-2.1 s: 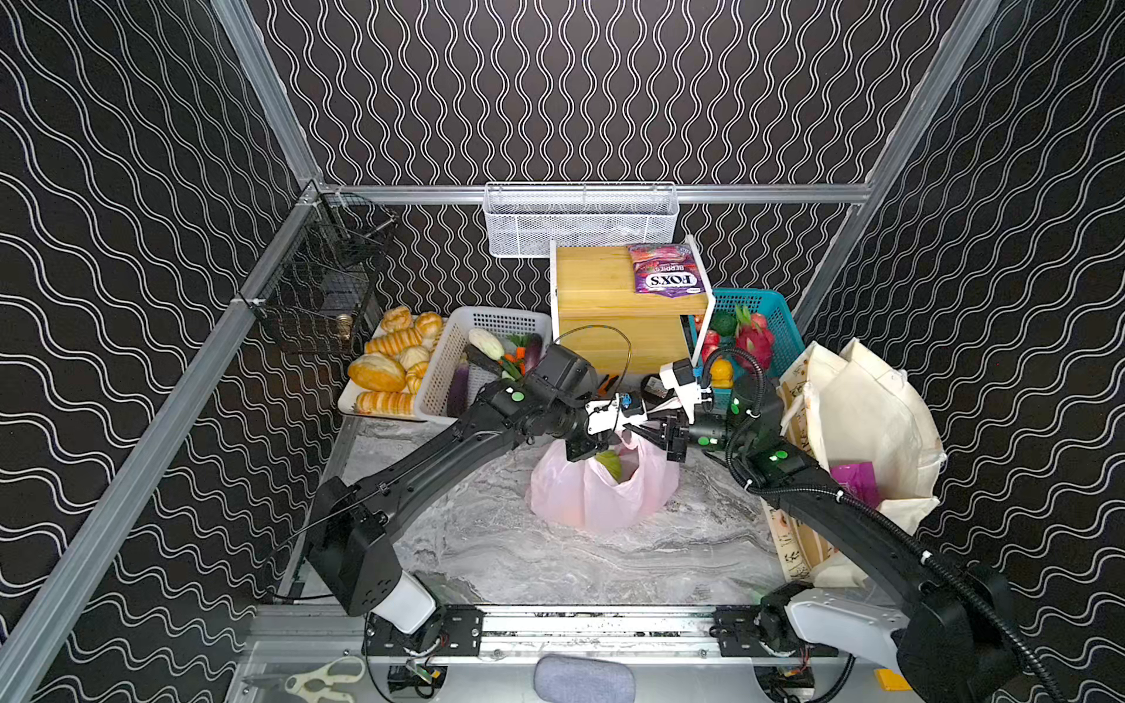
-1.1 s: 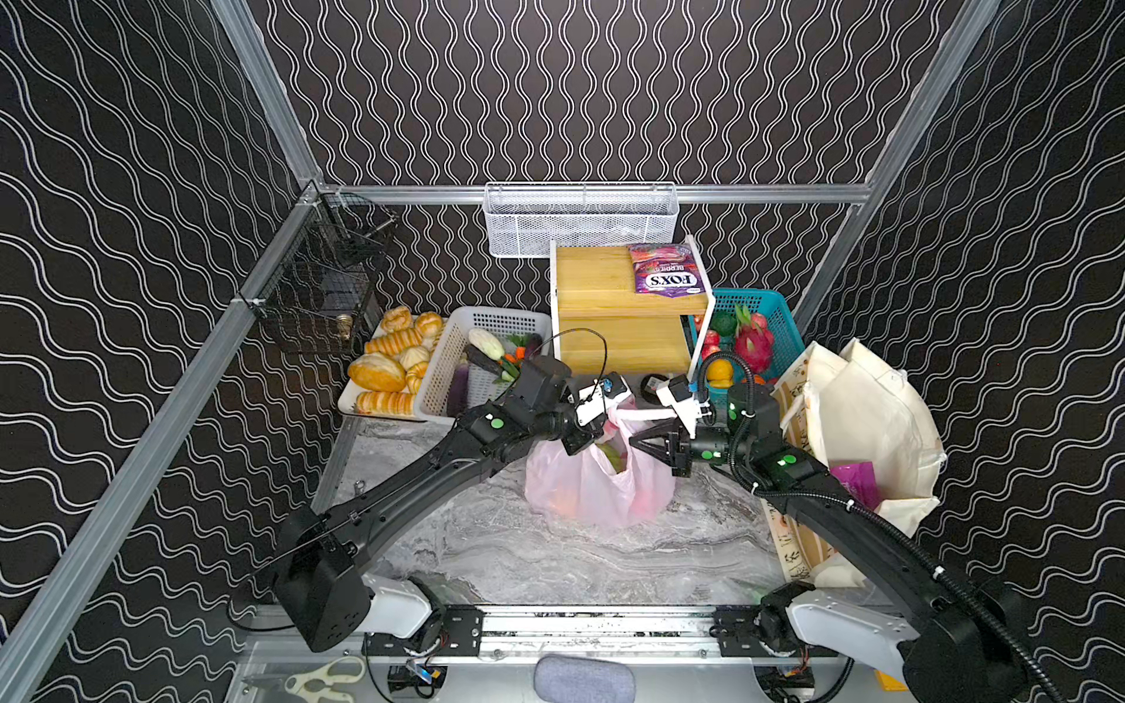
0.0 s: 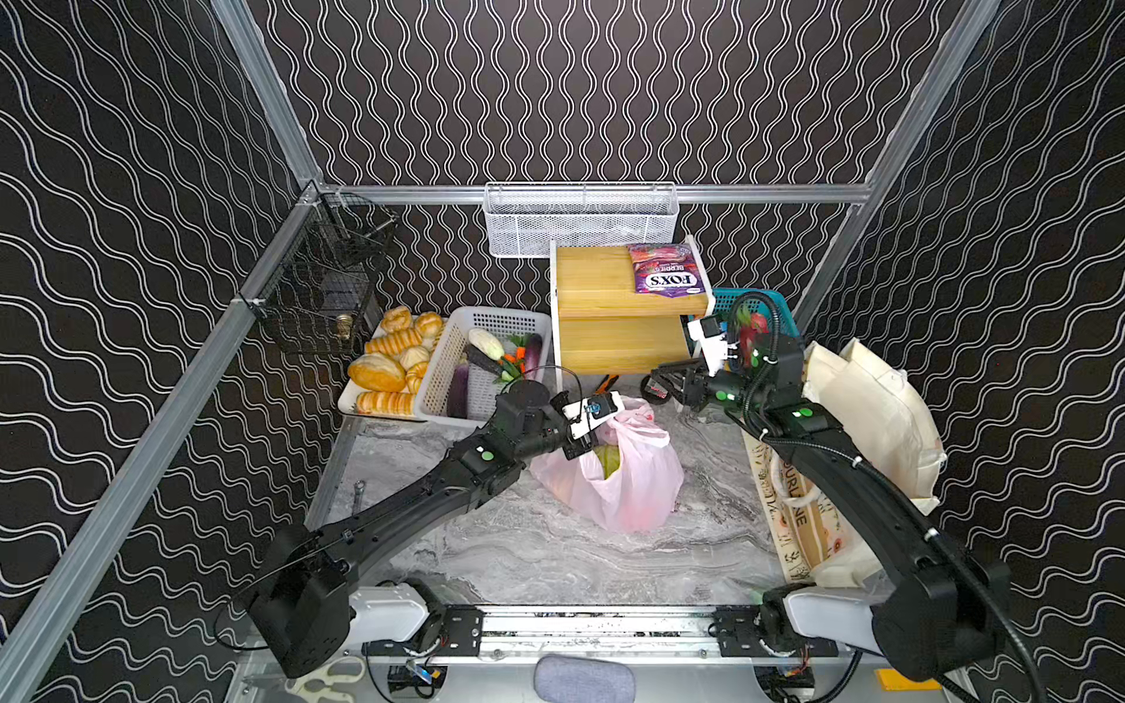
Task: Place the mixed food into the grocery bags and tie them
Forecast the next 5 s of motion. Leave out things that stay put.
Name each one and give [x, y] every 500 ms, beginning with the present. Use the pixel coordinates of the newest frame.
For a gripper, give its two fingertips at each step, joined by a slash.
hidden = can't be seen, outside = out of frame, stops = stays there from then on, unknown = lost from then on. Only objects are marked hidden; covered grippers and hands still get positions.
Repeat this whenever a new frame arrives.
left gripper: [608, 429]/[610, 434] [608, 425]/[610, 430] [608, 418]/[610, 423] [605, 415]/[606, 420] [605, 411]/[606, 417] [600, 406]/[609, 419] [592, 406]/[611, 426] [577, 418]/[603, 439] [591, 422]/[612, 441] [609, 425]/[623, 441] [618, 428]/[624, 441]
right gripper: [656, 371]/[650, 381] [625, 418]/[626, 427] [633, 439]/[634, 449] [635, 427]/[629, 436] [628, 409]/[626, 418] [628, 403]/[628, 410] [635, 399]/[635, 405] stops

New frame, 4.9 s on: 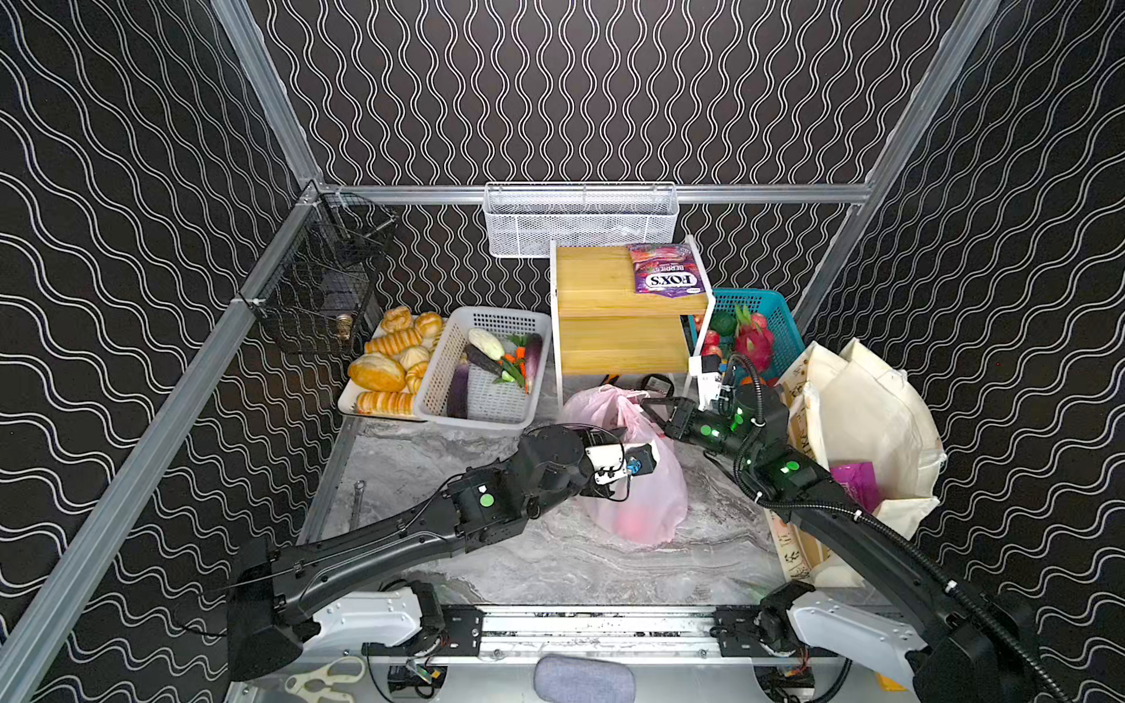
pink plastic bag: [626, 466] [625, 466] [623, 466] [618, 468] [616, 469] [619, 467] [621, 468] [622, 469] [617, 479] [606, 483] [605, 489]
left gripper: [624, 427]/[631, 441] [592, 433]/[598, 441] [564, 438]/[570, 442] [555, 440]/[562, 448] [555, 437]/[563, 446] [566, 432]/[572, 439] [568, 431]/[573, 438] [566, 431]/[570, 438] [527, 452]/[527, 459] [513, 462]/[513, 469] [515, 464]/[515, 470]
right gripper: [640, 399]/[640, 404] [657, 395]/[657, 400] [671, 393]/[671, 398] [668, 397]/[668, 404] [664, 398]/[664, 407] [661, 405]/[663, 412] [665, 416]/[667, 421] [679, 421]/[681, 426] [699, 434]/[699, 443] [702, 444]/[701, 452] [708, 418]/[710, 433]

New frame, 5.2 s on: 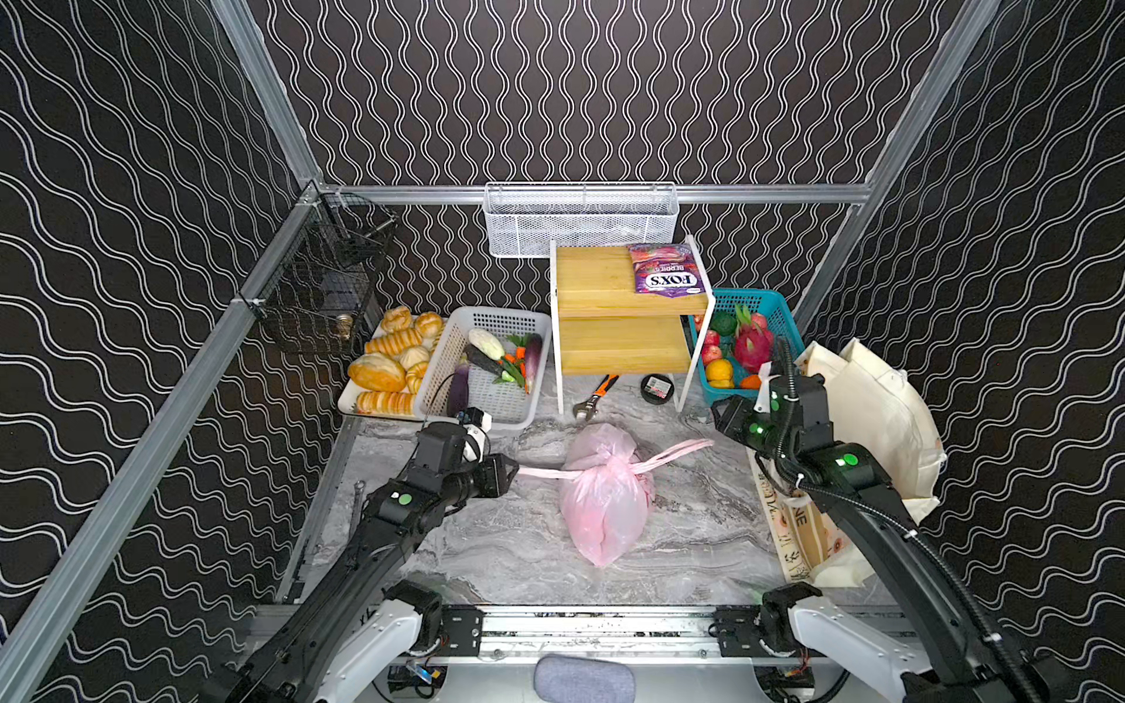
pink plastic bag: [606, 492] [605, 493] [604, 495] [606, 497] [613, 493] [615, 496] [615, 499] [664, 448] [779, 361] [840, 394] [865, 424]
left gripper: [517, 464]/[517, 469] [513, 461]/[510, 474] [510, 459]/[504, 479] [511, 459]/[503, 484] [510, 459]/[501, 489] [513, 461]/[504, 490] [516, 462]/[506, 490] [523, 455]/[510, 484] [538, 443]/[522, 471] [546, 442]/[527, 467] [552, 442]/[531, 467]
right gripper: [712, 402]/[715, 422] [649, 430]/[656, 444] [599, 455]/[608, 465] [601, 465]/[611, 475] [610, 470]/[619, 479] [609, 479]/[618, 491] [601, 477]/[611, 489] [663, 433]/[671, 443] [793, 351]/[796, 362] [843, 373]/[846, 383] [861, 399]/[864, 410]

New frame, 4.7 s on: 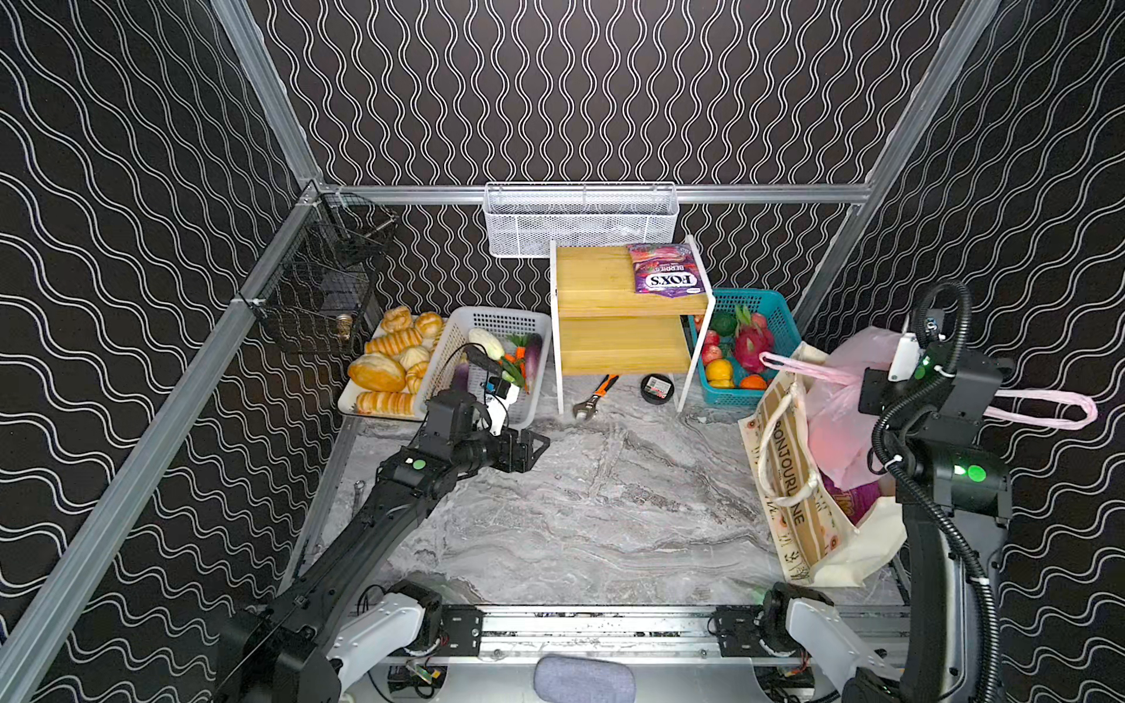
pink plastic bag: [865, 408] [865, 434] [865, 443] [861, 443] [840, 445] [831, 449] [839, 452] [844, 452] [844, 449] stops
right gripper: [863, 381]/[867, 392] [860, 411]/[863, 422] [823, 418]/[830, 429] [844, 406]/[853, 417] [841, 408]/[861, 433] [783, 398]/[805, 427] [745, 409]/[757, 430] [753, 405]/[758, 421] [766, 377]/[768, 392] [637, 422]/[633, 432] [684, 432]/[684, 455]

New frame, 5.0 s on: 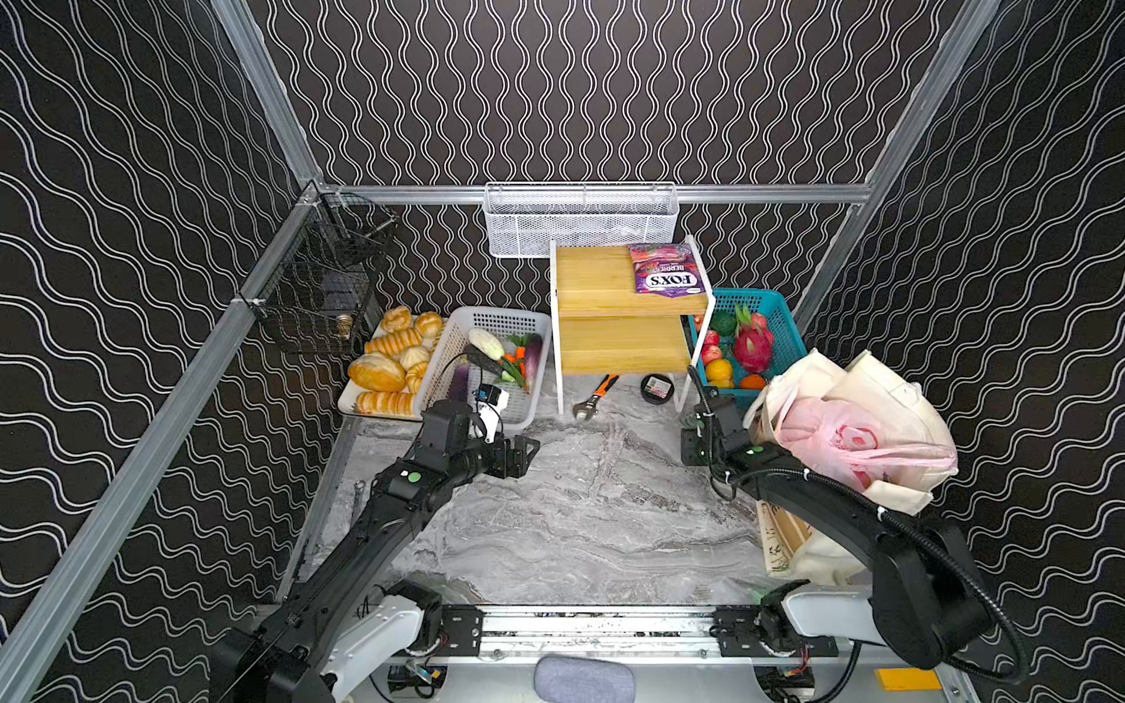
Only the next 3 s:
pink plastic bag: [844, 441] [859, 444] [867, 443] stops
left gripper: [540, 443]/[524, 473] [526, 443]/[517, 473] [506, 443]/[504, 473] [489, 436]/[489, 464] [475, 432]/[473, 460] [478, 422]/[476, 448] [482, 420]/[480, 446]
right gripper: [684, 432]/[684, 455] [711, 432]/[710, 460] [722, 432]/[721, 462] [724, 417]/[721, 443] stops

